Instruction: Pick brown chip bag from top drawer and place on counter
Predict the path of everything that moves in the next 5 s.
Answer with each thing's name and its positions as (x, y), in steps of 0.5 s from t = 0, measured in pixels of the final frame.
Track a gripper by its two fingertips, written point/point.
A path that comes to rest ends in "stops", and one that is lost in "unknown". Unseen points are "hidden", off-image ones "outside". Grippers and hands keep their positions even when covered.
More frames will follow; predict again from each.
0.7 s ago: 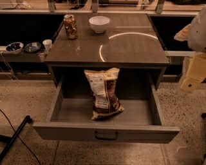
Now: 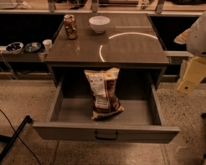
brown chip bag: (104, 93) (104, 93) (104, 93) (104, 93) (104, 93) (104, 93) (100, 96) (96, 99) (97, 100) stops
robot gripper: (177, 93)/(175, 41) (160, 100)/(164, 56) (143, 107)/(154, 71) (127, 110)/(143, 81) (114, 107)/(131, 82) (104, 107)/(120, 87) (102, 103)/(110, 93) (104, 94)/(105, 91) (113, 86)/(112, 82) (117, 85)/(116, 82) (110, 93)/(115, 82)

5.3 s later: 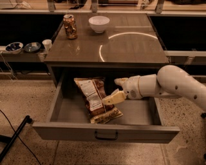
brown chip bag: (97, 100) (97, 100) (97, 101) (96, 100) (91, 97) (91, 94) (94, 93) (104, 74) (112, 55) (114, 43) (117, 31)
robot gripper: (103, 101)/(115, 81) (100, 103)/(114, 83) (98, 106)/(113, 85) (96, 103)/(109, 87) (96, 92)/(98, 86) (99, 89)/(101, 84) (105, 90)/(107, 84) (114, 69)/(116, 63) (122, 47)/(124, 40) (124, 34)/(127, 28) (126, 22)/(129, 15)

